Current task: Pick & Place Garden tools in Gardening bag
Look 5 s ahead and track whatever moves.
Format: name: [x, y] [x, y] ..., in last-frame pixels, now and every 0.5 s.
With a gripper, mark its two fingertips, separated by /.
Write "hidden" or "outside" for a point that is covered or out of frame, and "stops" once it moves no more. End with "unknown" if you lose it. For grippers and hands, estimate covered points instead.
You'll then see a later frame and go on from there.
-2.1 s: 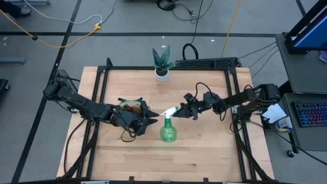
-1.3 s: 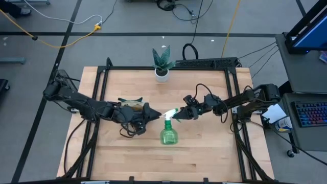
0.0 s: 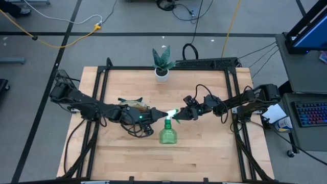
green spray bottle: [168, 130] [168, 130] [168, 129] [168, 128] [166, 126] [162, 129] [158, 125] [154, 120] [150, 116] [144, 114] [137, 112]
robot's left gripper: [168, 115]/[167, 115] [168, 115]/[167, 115] [167, 115]/[166, 116] [165, 113]/[164, 114] [161, 113]/[161, 113] [157, 115]/[157, 116] [149, 112]/[149, 113] [147, 111]/[146, 113] [139, 111]/[139, 113] [132, 111]/[132, 112] [124, 109]/[124, 111]
robot's right gripper: [172, 117]/[172, 117] [172, 116]/[171, 116] [172, 115]/[171, 113] stops

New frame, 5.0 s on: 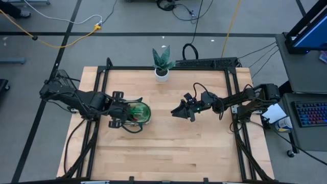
green spray bottle: [137, 112] [133, 111] [132, 109] [135, 111] [136, 112] stops
robot's left gripper: [124, 109]/[124, 111] [116, 109]/[116, 111] [116, 109]/[116, 111] [118, 111]/[117, 113] [118, 112]/[118, 114] [116, 110]/[116, 116] [114, 113]/[114, 118] [118, 111]/[118, 116] [130, 106]/[130, 111] [137, 105]/[137, 110] [138, 109]/[138, 114]

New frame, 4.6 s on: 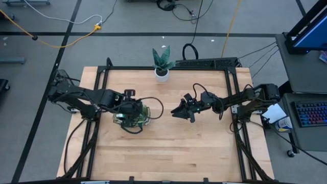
green spray bottle: [134, 113] [134, 113] [132, 113] [131, 114] [127, 115] stops
gardening bag with green handles: [132, 114] [132, 114] [131, 114] [129, 115] [125, 116] stops
robot's left gripper: [137, 106]/[137, 111] [138, 109]/[138, 114] [137, 110]/[137, 115] [136, 111]/[136, 116] [130, 113]/[130, 118] [124, 111]/[125, 116] [122, 112]/[123, 117] stops

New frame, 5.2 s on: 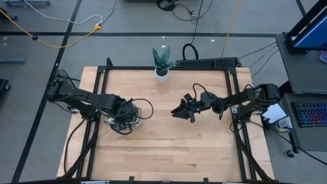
green spray bottle: [126, 114] [128, 114] [130, 114] [132, 114] [134, 114] [135, 114] [135, 115] stops
gardening bag with green handles: [123, 116] [126, 116] [128, 116] [131, 117] stops
robot's left gripper: [120, 114]/[121, 119] [121, 114]/[122, 119] [122, 115]/[123, 120] [130, 115]/[131, 122] [134, 115]/[134, 123] [132, 114]/[132, 121] [129, 111]/[129, 119] [129, 111]/[128, 120] [126, 109]/[126, 116] [123, 104]/[123, 105] [116, 94]/[116, 94]
robot's right gripper: [172, 115]/[171, 112] [172, 115]/[171, 112] [172, 115]/[171, 112] [172, 115]/[171, 112] [172, 115]/[171, 112] [172, 115]/[171, 112] [172, 115]/[171, 112] [172, 115]/[171, 112] [173, 115]/[171, 112] [172, 110]/[172, 109] [176, 107]/[176, 107]

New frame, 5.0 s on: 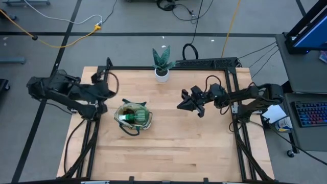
robot's left gripper: [116, 94]/[116, 94] [116, 93]/[116, 94] [113, 92]/[113, 92] [112, 94]/[112, 95] [117, 98]/[117, 99] [122, 101]/[122, 102] [125, 104]/[125, 104] [127, 106]/[127, 106] [129, 107]/[129, 108] stops
robot's right gripper: [176, 107]/[176, 107] [184, 102]/[184, 102] [190, 96]/[190, 96] [194, 93]/[194, 93] [198, 93]/[198, 93] [199, 93]/[199, 93] [201, 98]/[201, 98] [202, 100]/[202, 100] [204, 102]/[204, 102] stops

